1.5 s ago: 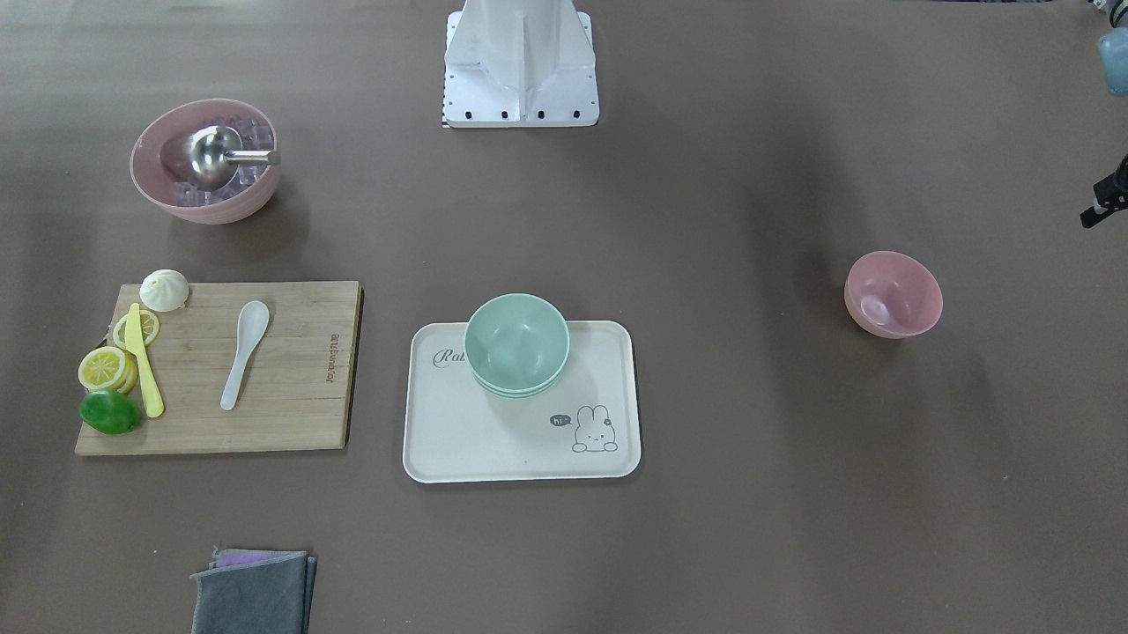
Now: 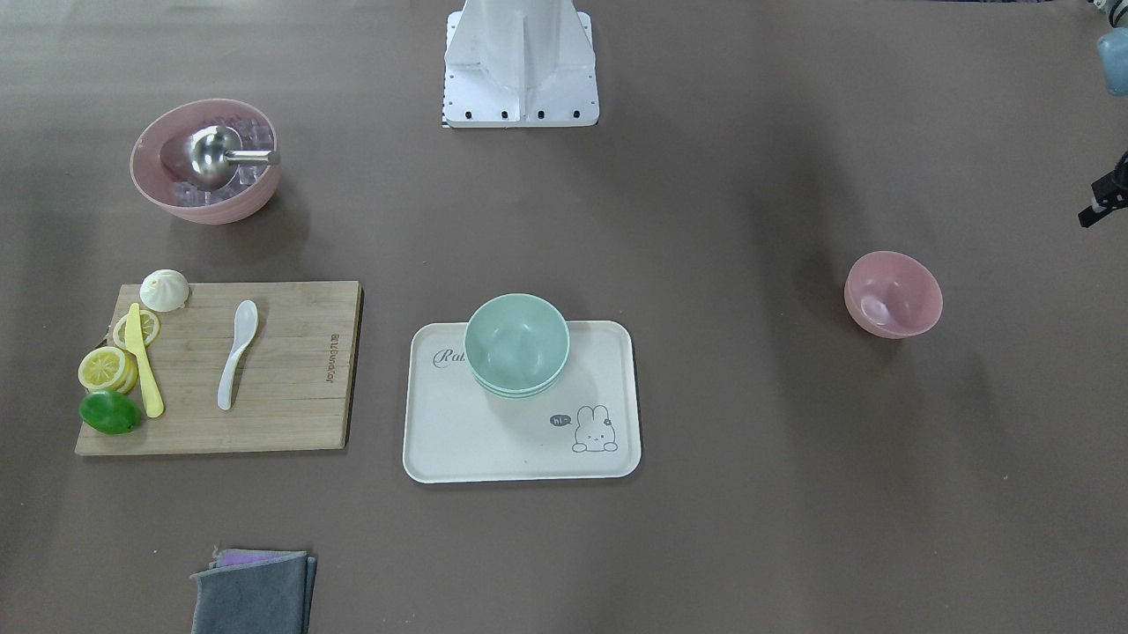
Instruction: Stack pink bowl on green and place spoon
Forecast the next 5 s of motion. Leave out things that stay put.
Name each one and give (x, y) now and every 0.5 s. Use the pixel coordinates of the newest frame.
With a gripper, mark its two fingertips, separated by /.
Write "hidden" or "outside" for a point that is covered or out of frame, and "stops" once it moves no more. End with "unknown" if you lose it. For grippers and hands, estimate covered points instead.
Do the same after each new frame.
small pink bowl: (894, 294) (894, 294) (894, 294) (894, 294) (894, 294) (894, 294) (894, 294) (894, 294) (851, 294) (800, 294) (632, 298)
robot's left gripper: outside/(1087, 222) outside/(1080, 219) outside/(1080, 219) outside/(1080, 219) outside/(1081, 225) outside/(1068, 234) (1030, 289)/(969, 274) (978, 303)/(926, 290) (936, 299)/(934, 298) (853, 307)/(851, 306) (683, 315)/(681, 315)
robot's right gripper: outside outside outside outside outside outside outside outside outside (60, 324)/outside (187, 347)/(112, 351)

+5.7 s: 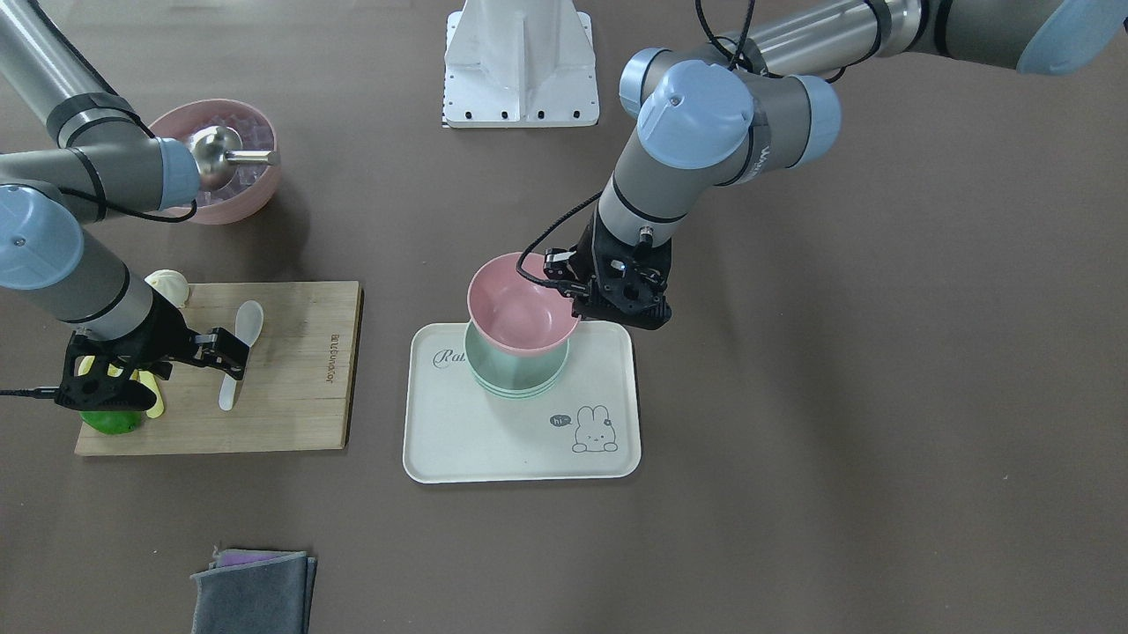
small pink bowl: (524, 305) (519, 322) (518, 331) stops
white spoon: (243, 349) (243, 349) (252, 350) (262, 350) (387, 342) (511, 333) (500, 346) (493, 354) stops
robot's left gripper: (583, 313)/(580, 312) (577, 330)/(575, 330) (585, 341)/(564, 336) (624, 342)/(558, 326) (735, 315)/(671, 293) (758, 312)/(694, 290) (805, 319)/(739, 298) (1030, 315)/(962, 285) outside/(1071, 249) outside/(1074, 247) outside/(1082, 257)
robot's right gripper: (238, 375)/(170, 374) (253, 372)/(187, 370) (256, 370)/(202, 368) (266, 371)/(255, 371) (411, 368)/(401, 366) (510, 363)/(495, 359) (315, 374)/(257, 367) outside outside outside outside

